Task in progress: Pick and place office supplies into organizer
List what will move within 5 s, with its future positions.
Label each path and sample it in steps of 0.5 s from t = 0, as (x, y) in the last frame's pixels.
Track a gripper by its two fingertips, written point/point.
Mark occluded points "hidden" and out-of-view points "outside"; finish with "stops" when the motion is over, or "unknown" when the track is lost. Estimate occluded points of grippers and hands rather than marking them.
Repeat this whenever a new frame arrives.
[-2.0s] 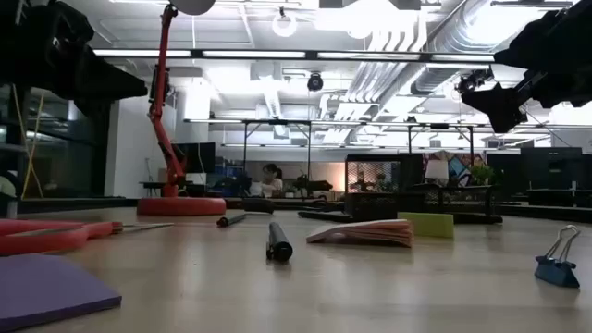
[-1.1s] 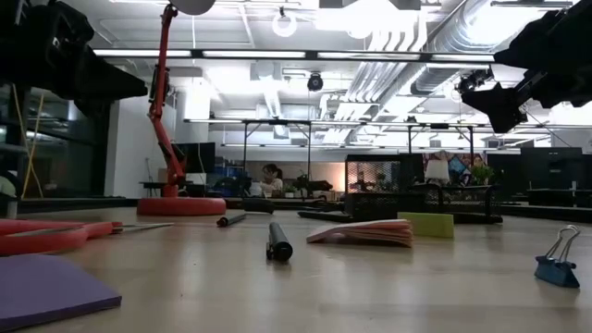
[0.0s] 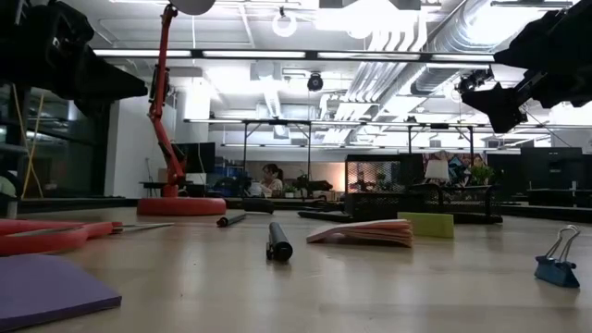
robot's right gripper: (492, 64)/(460, 100) (492, 64)/(460, 100) (487, 72)/(456, 99) (455, 50)/(448, 87) (449, 78)/(453, 113) (461, 42)/(457, 85) outside/(473, 1) outside/(522, 0) outside/(547, 109) (544, 126)/(529, 172) (493, 128)/(503, 175)

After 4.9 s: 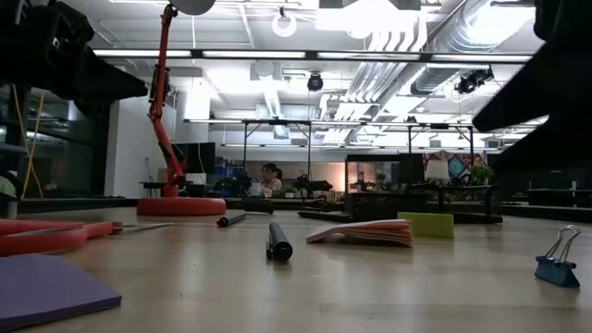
robot's right gripper: (480, 127)/(492, 169) (546, 143)/(548, 192) (577, 186)/outside outside outside outside outside outside outside (500, 208)/(500, 208) (446, 151)/(446, 151)

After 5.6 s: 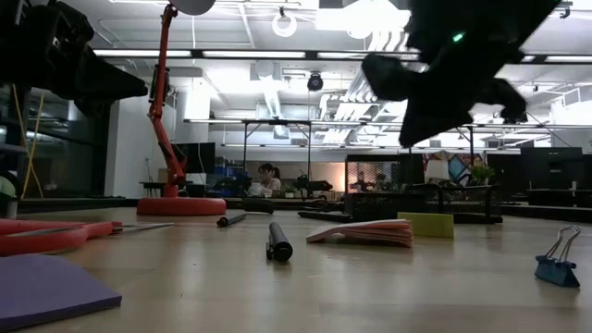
robot's right gripper: (402, 143)/(403, 143) (382, 163)/(383, 163) (367, 168)/(368, 168) (370, 174)/(376, 174) (370, 176)/(379, 175) (372, 159)/(381, 159) (419, 147)/(427, 153) (496, 107)/(510, 141) (513, 166)/(540, 212) (529, 194)/(559, 238) (523, 226)/(557, 265)

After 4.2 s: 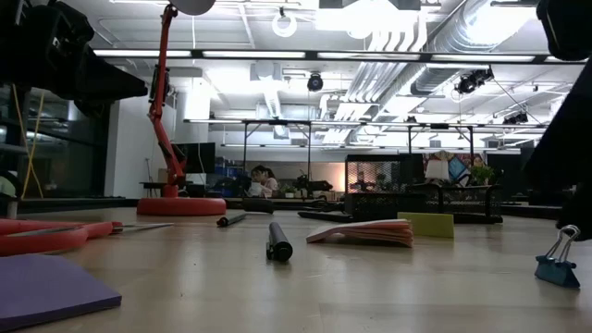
blue binder clip: (557, 262) (557, 262) (557, 262) (508, 244) (460, 226) (415, 192) (379, 148) (375, 152) (377, 161) (379, 166) hidden
robot's right gripper: (530, 184)/(557, 230) (543, 232)/(578, 272) (520, 237)/(554, 274) (534, 259)/(546, 272) (477, 226)/(477, 227) (373, 198)/(374, 198) (372, 142)/(372, 143) (369, 155)/(370, 155) (375, 166)/(375, 166) (377, 167)/(379, 167) (372, 167)/(383, 166)

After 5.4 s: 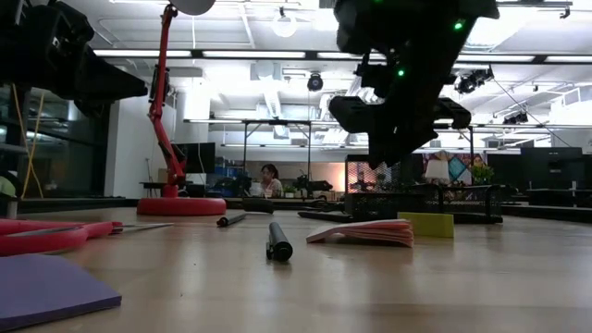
yellow-green sticky note pad: (426, 225) (426, 225) (426, 225) (426, 225) (426, 225) (426, 225) (420, 219) (411, 210) (402, 202) (376, 159) (389, 160)
robot's right gripper: (373, 167)/(385, 166) (367, 174)/(380, 175) (336, 155)/(346, 162) (407, 194)/(418, 200) (400, 190)/(419, 200) (403, 212)/(421, 218) (406, 226)/(423, 231) (415, 230)/(416, 231) (401, 222)/(403, 223) (366, 164)/(368, 164) (384, 167)/(386, 166)

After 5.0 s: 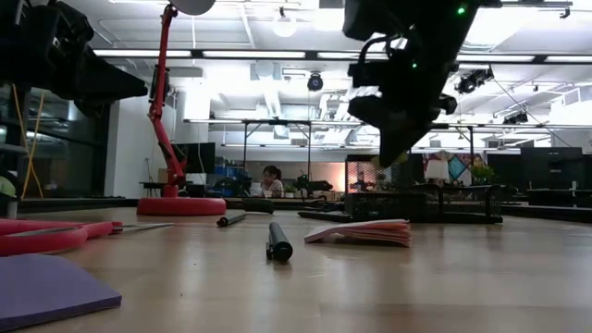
yellow-green sticky note pad: (389, 160) (388, 163) (386, 163) (389, 170) (393, 180) (387, 183) (384, 185) (386, 188) hidden hidden hidden
robot's right gripper: (384, 167)/(386, 166) (382, 170)/(384, 169) (381, 170)/(384, 168) (378, 170)/(385, 167) (379, 184)/(397, 177) (370, 186)/(394, 181) (362, 183)/(387, 181) (373, 180)/(396, 178) (369, 184)/(390, 184) (376, 151)/(384, 157) (361, 141)/(371, 145)

